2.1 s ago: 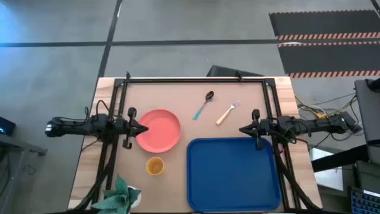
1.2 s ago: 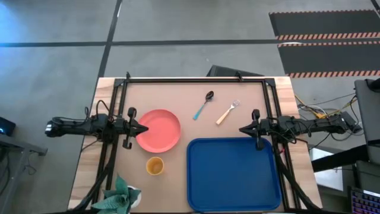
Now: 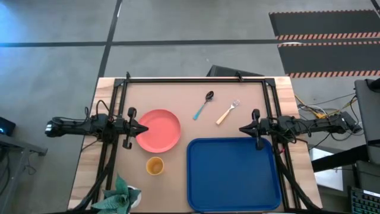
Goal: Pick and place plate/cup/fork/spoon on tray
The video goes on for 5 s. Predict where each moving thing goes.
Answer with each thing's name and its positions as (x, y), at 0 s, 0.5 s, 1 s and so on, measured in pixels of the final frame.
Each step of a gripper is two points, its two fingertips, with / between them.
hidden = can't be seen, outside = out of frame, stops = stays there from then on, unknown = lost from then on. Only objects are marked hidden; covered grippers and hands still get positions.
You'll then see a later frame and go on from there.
robot's left gripper: (149, 129)/(149, 129) (149, 129)/(149, 129) (130, 114)/(130, 114) (118, 104)/(118, 104) (134, 97)/(135, 100) (148, 100)/(151, 105) (151, 108)/(155, 113) (156, 106)/(159, 110) (157, 105)/(160, 109) (159, 103)/(162, 107) (155, 99)/(158, 104)
robot's right gripper: (238, 130)/(238, 130) (240, 119)/(240, 118) (256, 100)/(256, 100) (260, 99)/(260, 99) (245, 91)/(247, 88) (234, 86)/(238, 80) (216, 100)/(218, 93) (218, 101)/(220, 94) (234, 99)/(239, 95) (233, 108)/(239, 107) (222, 116)/(227, 116)

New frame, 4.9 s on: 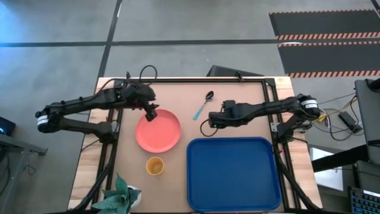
fork with peach handle: hidden (227, 113) (227, 113) (226, 111) (226, 111) (226, 110) (226, 109) (224, 106) (229, 124) (238, 145) (240, 147)
robot's right gripper: (221, 116)/(226, 116) (223, 112)/(228, 114) (226, 114)/(230, 116) (221, 109)/(225, 111) (221, 109)/(225, 111) (223, 110)/(226, 111) (225, 113)/(226, 113) (223, 107)/(224, 107) (229, 132)/(229, 132) (241, 158)/(241, 158) (236, 143)/(239, 142)

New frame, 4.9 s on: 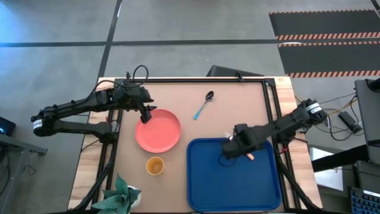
fork with peach handle: (239, 147) (241, 149) (240, 149) (239, 149) (236, 152) (247, 170) (256, 174) (259, 176) (259, 178) (255, 178) (255, 178)
robot's right gripper: (237, 145)/(239, 145) (235, 148)/(242, 146) (237, 150)/(243, 148) (235, 149)/(240, 148) (233, 153)/(234, 153) (248, 173)/(249, 173) (256, 176)/(258, 176) (260, 180)/(261, 179) (260, 182)/(264, 182) (249, 178)/(254, 178) (249, 169)/(255, 168)

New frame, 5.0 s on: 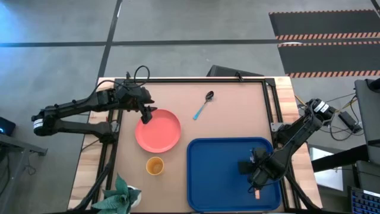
pink plate: (158, 131) (158, 131) (158, 131) (158, 131) (159, 131) (163, 130) (176, 126) (189, 131) (205, 156) (216, 171) (216, 174)
robot's left gripper: (154, 102)/(157, 107) (156, 102)/(159, 108) (160, 108)/(162, 114) (159, 105)/(161, 112) (157, 109)/(159, 115) (160, 113)/(160, 113) (169, 102)/(169, 102) (182, 110)/(182, 110) (202, 133)/(202, 133) (213, 144)/(213, 144) (218, 149)/(218, 150)
robot's right gripper: (249, 169)/(255, 168) (225, 146)/(229, 145) (218, 137)/(222, 133) (218, 136)/(222, 132) (218, 136)/(222, 132) (218, 134)/(222, 131) (221, 130)/(225, 127) (229, 121)/(234, 117) (243, 105)/(247, 101) (242, 108)/(246, 104) (240, 110)/(244, 106)

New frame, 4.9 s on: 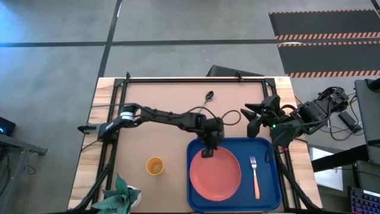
fork with peach handle: (255, 178) (255, 178) (255, 178) (255, 178) (255, 178) (255, 178) (255, 178) (252, 176) (249, 173) (247, 171) (245, 170)
pink plate: (216, 174) (218, 177) (218, 179) (217, 181) (217, 181) (217, 181) (217, 181) (214, 178) (210, 175) (208, 173) (206, 172)
blue tray: (233, 174) (233, 174) (233, 174) (233, 174) (233, 174) (233, 174) (233, 174) (229, 172) (225, 168) (223, 166) (221, 165)
robot's left gripper: (217, 149)/(217, 149) (218, 152)/(218, 152) (220, 154)/(219, 156) (224, 140)/(223, 145) (195, 119)/(195, 125) (171, 115)/(173, 121) (165, 118)/(167, 123) (165, 114)/(167, 119) stops
robot's right gripper: (240, 110)/(244, 106) (240, 111)/(244, 106) (239, 112)/(243, 107) (239, 116)/(242, 112) (232, 132)/(235, 128) (213, 139)/(216, 136) (204, 143)/(204, 143) (194, 142)/(194, 142) (185, 130)/(185, 129) (190, 128)/(190, 128) (190, 137)/(190, 137)

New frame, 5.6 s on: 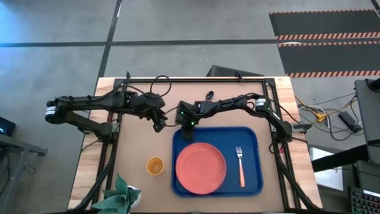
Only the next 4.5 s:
fork with peach handle: (240, 167) (236, 163) stops
pink plate: (201, 168) (196, 161) (195, 158) stops
blue tray: (216, 162) (212, 156) stops
robot's left gripper: (165, 113)/(167, 118) (165, 114)/(167, 118) (164, 121)/(166, 125) (169, 119)/(170, 124) (155, 110)/(157, 115) (152, 107)/(154, 112) (152, 107)/(154, 112) (152, 107)/(153, 113) (153, 107)/(154, 113) (153, 111)/(154, 117)
robot's right gripper: (180, 131)/(181, 131) (177, 124)/(177, 124) (192, 130)/(192, 129) (207, 105)/(207, 105) (210, 99)/(212, 97) (204, 101)/(209, 100) (196, 105)/(201, 105) (200, 106)/(205, 105) (201, 103)/(206, 102) (203, 104)/(208, 103)

